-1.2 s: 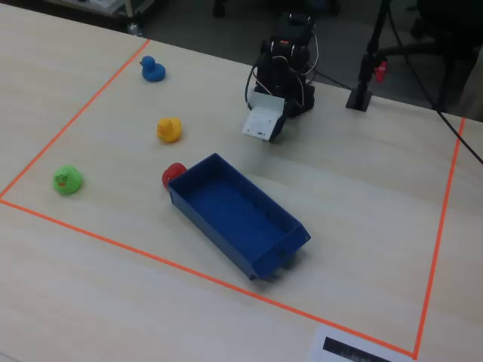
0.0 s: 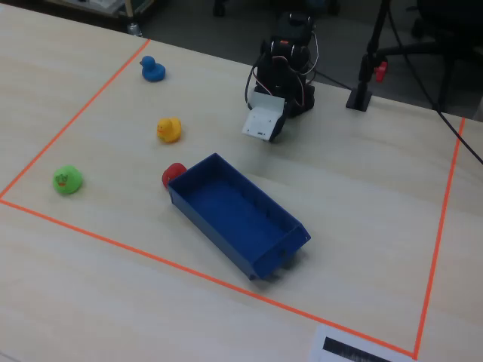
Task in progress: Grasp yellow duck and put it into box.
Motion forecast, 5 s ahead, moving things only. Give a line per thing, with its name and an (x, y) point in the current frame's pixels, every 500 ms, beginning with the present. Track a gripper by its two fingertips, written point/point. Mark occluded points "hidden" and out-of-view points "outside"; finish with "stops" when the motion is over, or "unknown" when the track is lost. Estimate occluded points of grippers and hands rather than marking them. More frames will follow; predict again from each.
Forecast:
yellow rubber duck: (169, 130) (169, 130) (169, 130) (169, 130) (169, 130) (169, 130) (169, 130) (175, 125) (184, 116) (193, 107) (203, 126)
gripper: (266, 141)/(266, 141) (266, 141)/(266, 141) (266, 141)/(266, 141) (266, 141)/(266, 141) (250, 128)/(250, 128) (151, 92)/(151, 99) (166, 116)/(165, 132) (163, 124)/(162, 139) (156, 120)/(156, 123) (151, 102)/(151, 104) (243, 130)/(247, 132)

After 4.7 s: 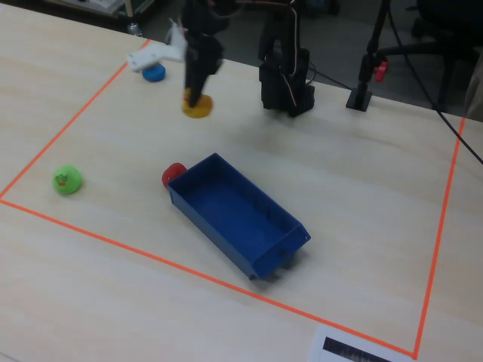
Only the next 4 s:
yellow rubber duck: (197, 104) (206, 140) (216, 176) (218, 198) (221, 211) (223, 219) stops
gripper: (188, 105)/(189, 107) (239, 151)/(243, 152) (211, 189)/(219, 192) (205, 187)/(216, 193) (199, 153)/(204, 156) (258, 117)/(258, 117) (267, 139)/(267, 139) stops

